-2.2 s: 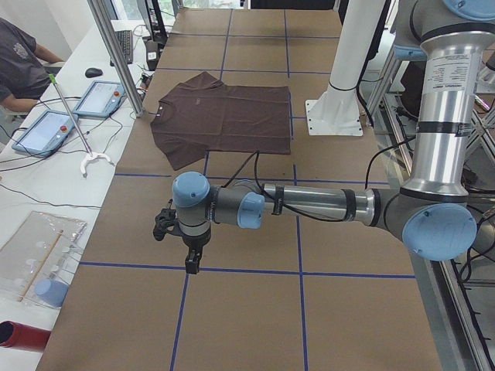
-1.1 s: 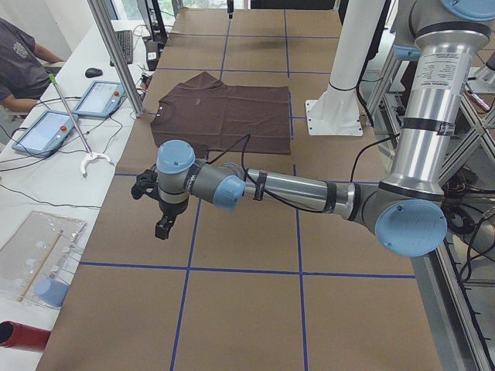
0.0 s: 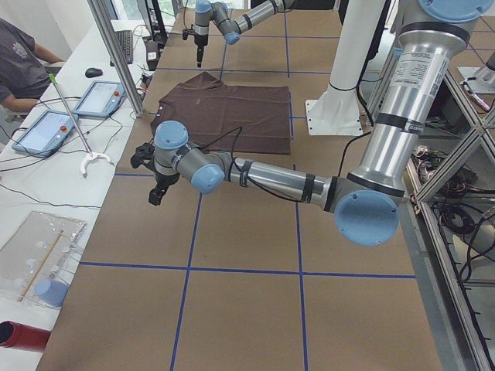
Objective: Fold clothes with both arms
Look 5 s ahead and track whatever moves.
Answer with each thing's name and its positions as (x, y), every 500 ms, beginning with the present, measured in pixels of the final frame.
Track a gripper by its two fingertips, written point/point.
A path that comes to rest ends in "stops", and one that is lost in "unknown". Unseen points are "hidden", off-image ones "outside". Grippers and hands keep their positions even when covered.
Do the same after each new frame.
robot's left gripper: (158, 203)/(172, 184) (158, 202)/(172, 183) (158, 202)/(172, 183) (158, 202)/(172, 183) (157, 201)/(171, 182) (156, 199)/(170, 180) (155, 199)/(169, 179) (155, 195)/(167, 175) (165, 170)/(172, 151) (184, 164)/(184, 148) (179, 170)/(179, 155)
robot's right gripper: (200, 67)/(201, 60) (204, 75)/(205, 68) (205, 76)/(206, 69) (206, 76)/(206, 71) (205, 74)/(205, 74) (199, 76)/(199, 76) (195, 93)/(195, 93) (195, 100)/(195, 97) (198, 88)/(200, 80) (206, 71)/(209, 64) (207, 71)/(209, 64)

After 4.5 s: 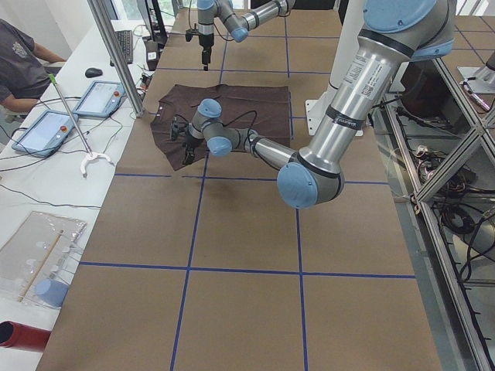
robot's left gripper: (184, 164)/(184, 148) (179, 170)/(179, 155) (177, 173)/(177, 159) (176, 171)/(177, 161) (176, 170)/(176, 162) (176, 164)/(176, 163) (177, 143)/(177, 143) (182, 121)/(182, 120) (184, 120)/(184, 120) (185, 119)/(185, 118) (186, 119)/(185, 110)

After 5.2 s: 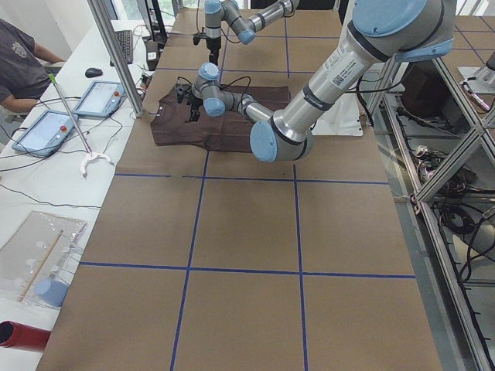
robot's left gripper: (190, 120)/(189, 107) (203, 125)/(202, 109) (211, 123)/(211, 106) (212, 121)/(212, 105) (212, 120)/(212, 104) (212, 119)/(213, 103) (213, 119)/(213, 102) (214, 123)/(214, 106) (245, 139)/(240, 122) (278, 148)/(269, 134) (289, 153)/(280, 141)
robot's right gripper: (213, 74)/(216, 67) (238, 80)/(241, 72) (265, 83)/(268, 75) (277, 90)/(279, 81) (280, 91)/(282, 83) (283, 92)/(284, 86) (284, 90)/(284, 89) (284, 89)/(284, 88) (285, 85)/(285, 85) stops

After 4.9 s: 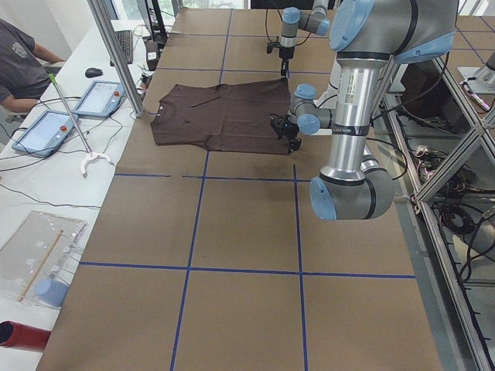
dark brown T-shirt: (224, 117) (224, 117) (224, 117) (224, 116) (224, 116) (226, 114) (238, 113) (250, 111) (247, 112) (238, 113) (232, 115)
robot's left gripper: (289, 152)/(279, 140) (290, 157)/(281, 145) (290, 158)/(282, 147) (288, 155)/(284, 150) (287, 150)/(287, 149) (291, 138)/(291, 137) (310, 124)/(310, 124) (320, 112)/(320, 112) (302, 105)/(302, 104) (270, 109)/(270, 109) (238, 117)/(238, 117)
robot's right gripper: (283, 82)/(283, 82) (282, 82)/(282, 81) (281, 81)/(281, 81) (280, 80)/(280, 80) (280, 80)/(280, 80) (281, 75)/(281, 75) (299, 65)/(299, 65) (304, 60)/(304, 60) (281, 58)/(281, 58) (250, 62)/(250, 62) (228, 67)/(228, 67)

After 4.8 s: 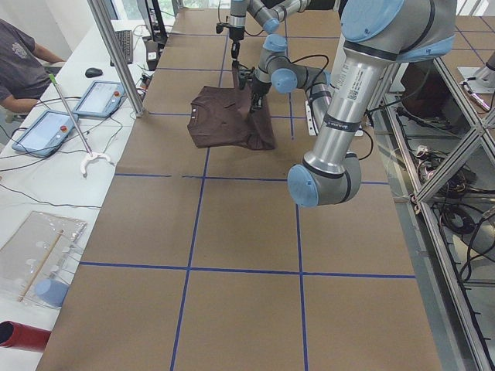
dark brown T-shirt: (234, 114) (231, 115) (228, 115) (225, 116) stops
robot's left gripper: (252, 112)/(252, 112) (224, 123)/(224, 123) (206, 135)/(206, 134) (201, 140)/(201, 140) (199, 138)/(199, 138) (198, 138)/(198, 138) (198, 141)/(198, 133) (199, 140)/(199, 126) stops
robot's right gripper: (236, 66)/(236, 65) (220, 69)/(220, 68) (209, 72)/(209, 72) (205, 72)/(205, 72) (201, 76)/(201, 76) (200, 77)/(201, 77) (199, 78)/(203, 74) (219, 80)/(223, 75) (238, 86)/(241, 79) (242, 87)/(245, 80) (244, 88)/(247, 82)

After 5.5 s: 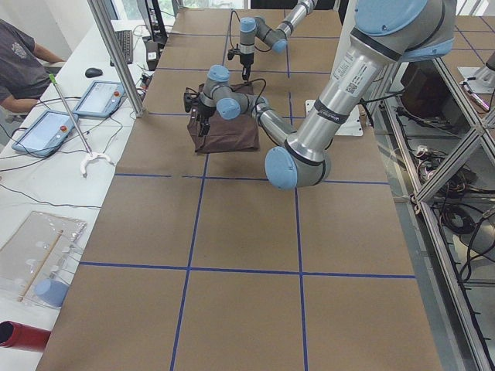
dark brown T-shirt: (224, 118) (238, 109) (249, 103) (257, 101) (265, 98) (267, 97) (267, 97) (267, 97) (266, 98) (259, 104) (252, 109)
robot's left gripper: (200, 136)/(198, 122) (200, 136)/(198, 121) (200, 137)/(198, 122) (207, 135)/(205, 120) (250, 126)/(244, 112) (279, 125)/(271, 114) (280, 129)/(272, 119) (279, 132)/(272, 122) (275, 129)/(275, 128) (270, 127)/(270, 127) (236, 135)/(236, 135)
robot's right gripper: (247, 86)/(247, 86) (262, 80)/(262, 80) (298, 72)/(298, 72) (309, 70)/(308, 67) (283, 63)/(283, 58) (272, 59)/(273, 55) stops

